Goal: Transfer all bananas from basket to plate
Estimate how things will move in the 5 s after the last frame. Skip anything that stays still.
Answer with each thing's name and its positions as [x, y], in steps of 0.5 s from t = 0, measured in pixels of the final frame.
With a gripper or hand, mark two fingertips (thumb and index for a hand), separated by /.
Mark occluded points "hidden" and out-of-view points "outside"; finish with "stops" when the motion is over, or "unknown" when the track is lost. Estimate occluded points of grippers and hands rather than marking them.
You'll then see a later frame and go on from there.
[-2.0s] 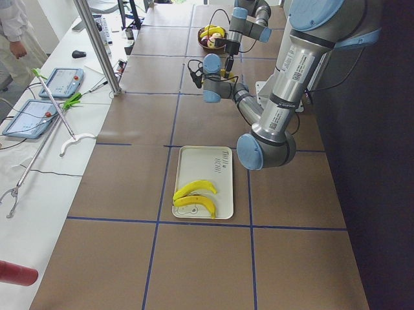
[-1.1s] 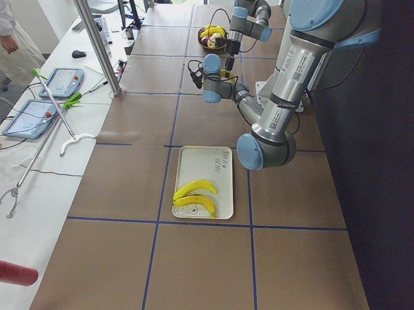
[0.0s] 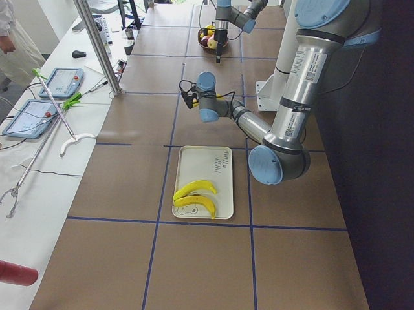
yellow banana: [209, 99] [204, 126] [199, 153] [196, 170] [194, 175] stops
robot's left gripper: [202, 104]/[200, 99] [193, 140]/[190, 135] [192, 165]/[190, 160] [189, 177]/[187, 172] [184, 180]/[179, 166] [189, 162]/[185, 144] [201, 152]/[198, 135] [205, 151]/[205, 135] [202, 155]/[205, 139] stops
robot's right gripper: [218, 62]/[217, 60] [213, 49]/[211, 45] [214, 37]/[211, 33] [215, 36]/[211, 31] [215, 34]/[211, 30] [217, 26]/[213, 21] [221, 18]/[216, 12] [220, 17]/[216, 11] [217, 19]/[215, 14] [216, 27]/[215, 21] [215, 30]/[215, 24]

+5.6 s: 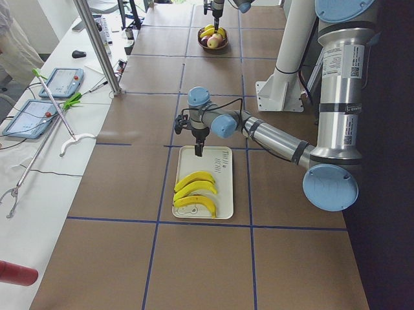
yellow banana: [213, 32] [213, 31] [213, 31] [211, 24] [208, 26] [204, 34] [204, 45] [205, 57] [207, 68] [209, 72] [210, 73]
human hand on the right: outside outside [6, 51]/[1, 56] [7, 51]/[2, 56] [9, 50]/[4, 55] [13, 49]/[7, 54] [16, 50]/[10, 56] [20, 53]/[14, 59] [24, 55]/[18, 61] [28, 52]/[23, 58] [28, 42]/[23, 48]
robot's left gripper: [200, 155]/[203, 140] [200, 155]/[203, 140] [200, 155]/[203, 140] [200, 155]/[203, 139] [200, 151]/[202, 135] [201, 137]/[199, 122] [205, 111]/[198, 97] [205, 94]/[195, 82] [205, 81]/[194, 71] [207, 77]/[195, 68] [209, 79]/[197, 70]
robot's right gripper: [215, 33]/[215, 26] [216, 34]/[216, 28] [216, 34]/[215, 29] [215, 26]/[214, 22] [212, 26]/[211, 23] [207, 39]/[205, 36] [208, 50]/[205, 47] [210, 62]/[206, 59] [211, 70]/[207, 66] [212, 75]/[208, 71] [213, 75]/[209, 72]

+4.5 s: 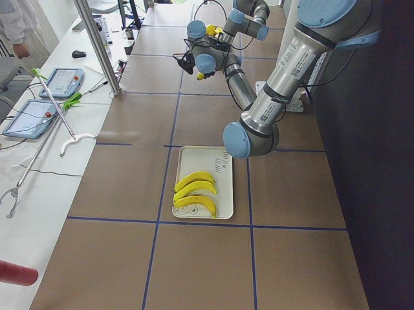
yellow banana: [209, 72] [210, 73] [211, 73] [211, 73] [211, 74] [211, 74] [209, 94] [208, 114] [206, 134] [204, 146] [202, 157]
human hand on the right: [28, 53]/[23, 59] [28, 43]/[23, 49] [28, 37]/[23, 43] [29, 34]/[25, 40] [31, 31]/[26, 37] [35, 27]/[31, 34] outside outside outside outside outside
robot's left gripper: [206, 77]/[194, 68] [209, 79]/[197, 70] [210, 81]/[199, 73] [207, 80]/[202, 76] [207, 80]/[202, 76] [207, 81]/[202, 77] [205, 87]/[200, 83] [197, 108]/[192, 104] [195, 140]/[191, 135] [196, 159]/[193, 153] [191, 170]/[189, 164]
robot's right gripper: [212, 75]/[208, 71] [213, 75]/[209, 72] [213, 75]/[209, 72] [213, 75]/[209, 72] [213, 75]/[209, 72] [218, 74]/[209, 68] [219, 70]/[210, 64] [214, 60]/[209, 54] [211, 51]/[205, 45] [211, 45]/[204, 39] [211, 44]/[204, 39]

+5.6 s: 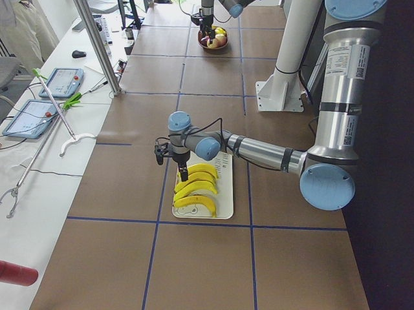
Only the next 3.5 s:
robot's left gripper: [182, 186]/[181, 169] [177, 212]/[182, 192] [184, 224]/[190, 202] [189, 224]/[192, 201] [189, 226]/[192, 202] [189, 225]/[192, 201] [194, 227]/[197, 204] [196, 228]/[199, 205]
robot's right gripper: [210, 40]/[203, 34] [209, 24]/[202, 19] [209, 11]/[203, 6] [212, 5]/[208, 0] stops

